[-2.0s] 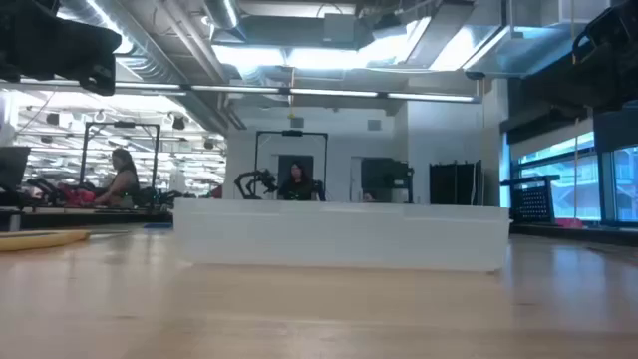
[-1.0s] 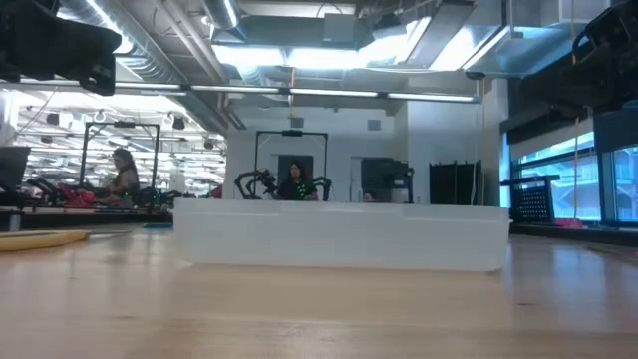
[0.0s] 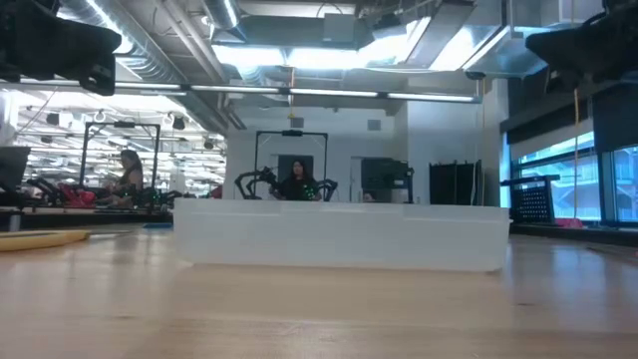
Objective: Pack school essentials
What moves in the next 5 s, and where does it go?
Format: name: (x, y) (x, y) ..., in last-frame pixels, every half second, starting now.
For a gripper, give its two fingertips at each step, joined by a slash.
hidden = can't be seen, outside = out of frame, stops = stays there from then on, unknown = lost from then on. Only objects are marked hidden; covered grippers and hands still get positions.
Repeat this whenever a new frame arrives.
robot's left gripper: (116, 38)/(114, 37) (116, 38)/(114, 37) (116, 38)/(114, 37) (123, 36)/(121, 35) outside outside (185, 14)/(184, 12) stops
robot's right gripper: (529, 37)/(528, 37) (511, 10)/(511, 10) (532, 18)/(532, 18) (543, 30)/(542, 30) (550, 40)/(549, 40) (574, 33)/(574, 34) (623, 79)/(619, 80) outside/(620, 152) outside/(635, 221) outside outside

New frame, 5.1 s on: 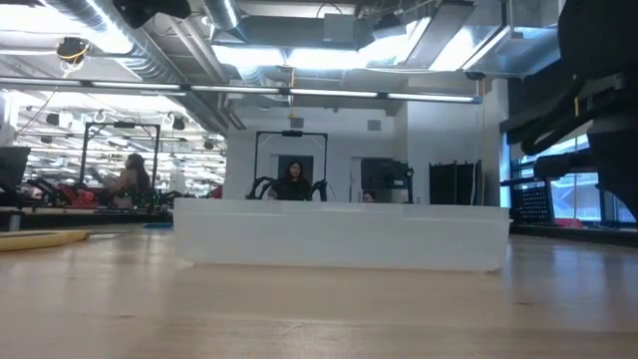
translucent white plastic box: (341, 234) (341, 234) (341, 234) (341, 234) (341, 234) (360, 235) (396, 235) (409, 235) stops
black pencil with pink eraser: hidden hidden (618, 227) (454, 126) (384, 135) (366, 166) (385, 181) (390, 183) (388, 191) (375, 212) hidden
robot's left gripper: (186, 12)/(185, 10) (189, 7)/(188, 5) (189, 7)/(188, 5) (189, 7)/(188, 5) (188, 8)/(188, 6) (185, 14)/(184, 12) (185, 15)/(184, 13) (205, 57)/(204, 56) (208, 62)/(208, 61) stops
robot's right gripper: outside outside (562, 213)/(554, 212) (383, 65)/(379, 68) (315, 25)/(314, 29) (311, 126)/(310, 127) (335, 146)/(334, 147) (335, 148)/(334, 149) (336, 149)/(335, 150) (337, 149)/(335, 151) (402, 134)/(396, 133)

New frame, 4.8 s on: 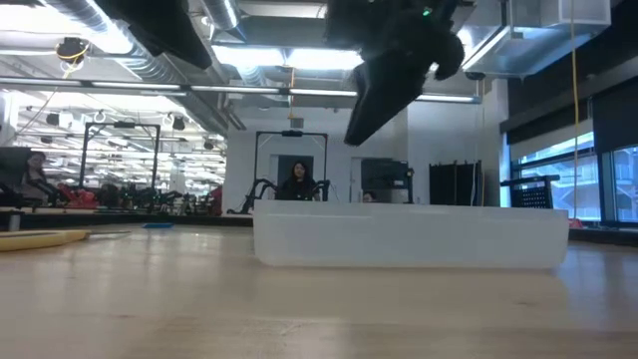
robot's left gripper: (206, 62)/(205, 61) (212, 65)/(212, 64) (213, 65)/(213, 64) (219, 70)/(219, 69) (224, 75)/(224, 74) (230, 80)/(230, 79) stops
robot's right gripper: (355, 143)/(351, 142) (444, 143)/(438, 143) (461, 193)/(453, 190) (473, 210)/(465, 207) (468, 216)/(460, 212) (468, 216)/(457, 210) (478, 235)/(461, 227) (478, 241)/(464, 236) (479, 243)/(470, 239) (475, 242)/(473, 241) (457, 212)/(456, 211)

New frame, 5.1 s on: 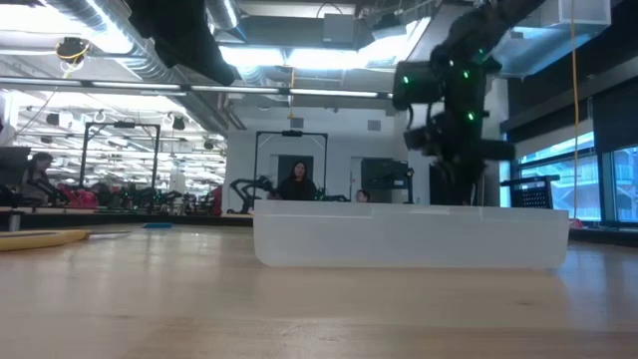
black pencil with orange eraser: hidden (455, 151) (428, 149) (392, 165) (393, 198) hidden hidden hidden hidden hidden hidden
robot's left gripper: (230, 80)/(230, 79) (220, 75)/(220, 74) (198, 53)/(197, 51) (188, 48)/(187, 46) (176, 41)/(175, 39) (177, 41)/(175, 39) (176, 42)/(175, 40) (137, 45)/(136, 43) (6, 56)/(7, 53) outside outside
robot's right gripper: (453, 204)/(452, 203) (409, 139)/(408, 139) (357, 102)/(356, 103) (309, 117)/(309, 118) (306, 174)/(307, 174) (306, 184)/(306, 184) (307, 181)/(308, 181) (318, 132)/(317, 134) (326, 94)/(321, 99) outside/(261, 10) outside

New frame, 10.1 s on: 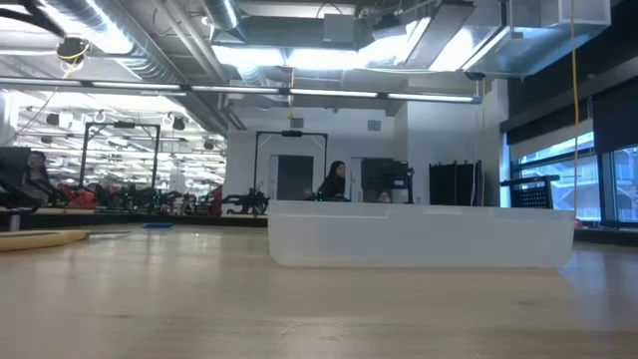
translucent white plastic box: (421, 235) (421, 235) (421, 235) (421, 235) (421, 235) (417, 235) (405, 235) (399, 235) (399, 235) (399, 235) (392, 235)
yellow and green crayon box: hidden hidden hidden (322, 63) (334, 117) (328, 156) (316, 175) (311, 182) (311, 183) (311, 184) (327, 239)
robot's left gripper: outside (14, 186)/outside (252, 141)/(247, 106) (336, 73)/(339, 41) (348, 129)/(355, 112) (346, 164)/(352, 156) (330, 180)/(330, 178) (330, 179)/(330, 178) (330, 179)/(331, 177) stops

